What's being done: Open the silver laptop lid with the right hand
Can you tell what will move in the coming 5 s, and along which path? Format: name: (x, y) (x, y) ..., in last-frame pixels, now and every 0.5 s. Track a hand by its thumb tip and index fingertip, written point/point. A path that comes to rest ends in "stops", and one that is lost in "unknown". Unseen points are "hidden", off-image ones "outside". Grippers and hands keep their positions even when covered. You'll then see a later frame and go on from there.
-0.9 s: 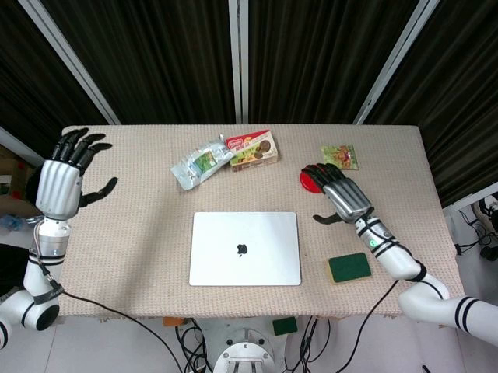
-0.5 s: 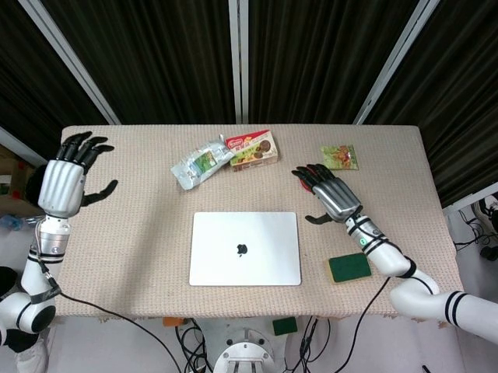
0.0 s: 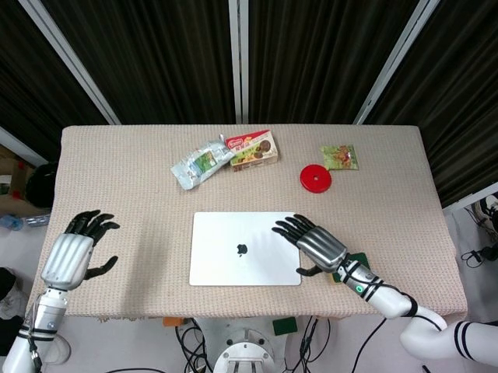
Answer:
silver laptop: (245, 249) (245, 249) (245, 249) (244, 245) (243, 235) (243, 218) (240, 212) (239, 212) (239, 211) (239, 212) (241, 208)
left robot hand: (116, 257)/(119, 226) (121, 282)/(124, 249) (118, 286)/(121, 254) (114, 289)/(117, 257) (115, 289)/(117, 257) (128, 291)/(131, 256) (165, 273)/(174, 240) (178, 270)/(188, 238) (188, 267)/(201, 237) (189, 267)/(205, 239) (190, 266)/(207, 238)
right robot hand: (297, 270)/(272, 228) (265, 288)/(236, 252) (248, 290)/(219, 256) (243, 284)/(214, 250) (240, 273)/(216, 242) (240, 249)/(219, 225) (237, 235)/(216, 211) (236, 234)/(215, 210) (236, 233)/(214, 209) (236, 227)/(215, 203) (239, 216)/(221, 190)

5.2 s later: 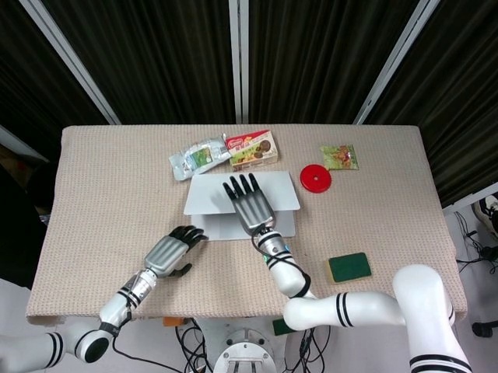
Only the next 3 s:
silver laptop: (242, 205) (242, 201) (241, 194) (240, 187) stops
left robot hand: (191, 265)/(208, 238) (192, 264)/(209, 236) (192, 264)/(209, 237) (193, 264)/(210, 237) (190, 262)/(207, 235) (179, 256)/(194, 227) (136, 241)/(145, 207)
right robot hand: (240, 211)/(224, 183) (244, 188)/(231, 157) (254, 163)/(246, 124) (271, 144)/(268, 107) (277, 138)/(277, 100) (287, 146)/(284, 107) (324, 170)/(317, 130)

